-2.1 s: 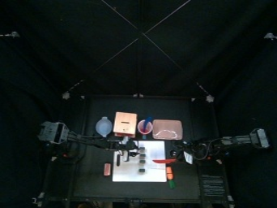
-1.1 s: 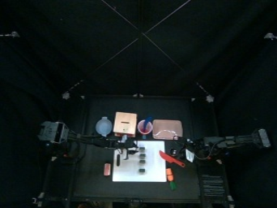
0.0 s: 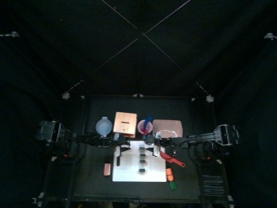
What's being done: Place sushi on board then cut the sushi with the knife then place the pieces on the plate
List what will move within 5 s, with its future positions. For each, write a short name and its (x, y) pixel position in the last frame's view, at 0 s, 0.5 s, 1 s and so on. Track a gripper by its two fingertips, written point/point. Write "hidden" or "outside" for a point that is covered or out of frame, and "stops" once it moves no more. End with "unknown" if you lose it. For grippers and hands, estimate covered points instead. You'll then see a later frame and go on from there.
dark sushi roll piece: (142, 149) (142, 149) (142, 149) (147, 145) (157, 134) (159, 130) stops
dark sushi roll piece: (142, 155) (142, 155) (142, 155) (142, 155) (142, 155) (142, 155) (142, 155) (142, 155) (143, 155) (144, 155) (150, 148)
right gripper: (145, 149)/(145, 143) (141, 153)/(142, 146) (141, 151)/(141, 147) (146, 146)/(147, 143) (155, 136)/(157, 132) (156, 133)/(158, 129) (150, 141)/(152, 135) (143, 156)/(145, 150) (143, 156)/(144, 151) (142, 156)/(143, 152) (148, 149)/(149, 146)

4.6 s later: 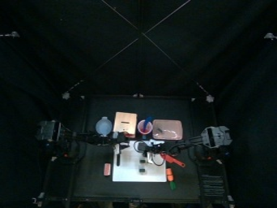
dark sushi roll piece: (144, 155) (151, 147) (159, 139) (166, 131) stops
dark sushi roll piece: (142, 162) (142, 162) (142, 162) (142, 162) (142, 162) (142, 162) (148, 154) (154, 146) (165, 132) (168, 125) (168, 125)
right gripper: (142, 156)/(143, 152) (149, 148)/(151, 144) (157, 140)/(159, 136) (164, 132)/(166, 129) (153, 146)/(155, 142) (143, 160)/(144, 155) (146, 156)/(147, 152) (152, 147)/(154, 143) (163, 133)/(165, 129) (166, 126)/(169, 123) (161, 129)/(165, 124)

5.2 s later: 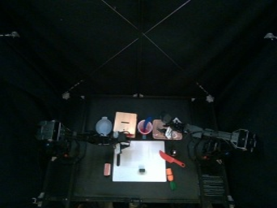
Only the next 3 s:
dark sushi roll piece: (142, 170) (142, 170) (142, 170) (142, 170) (156, 153) (169, 138) (176, 132)
right gripper: (158, 130)/(162, 125) (152, 144)/(155, 139) (146, 158)/(148, 154) (140, 172)/(140, 168) (154, 154)/(155, 151) (167, 139)/(169, 136) (174, 132)/(177, 129)

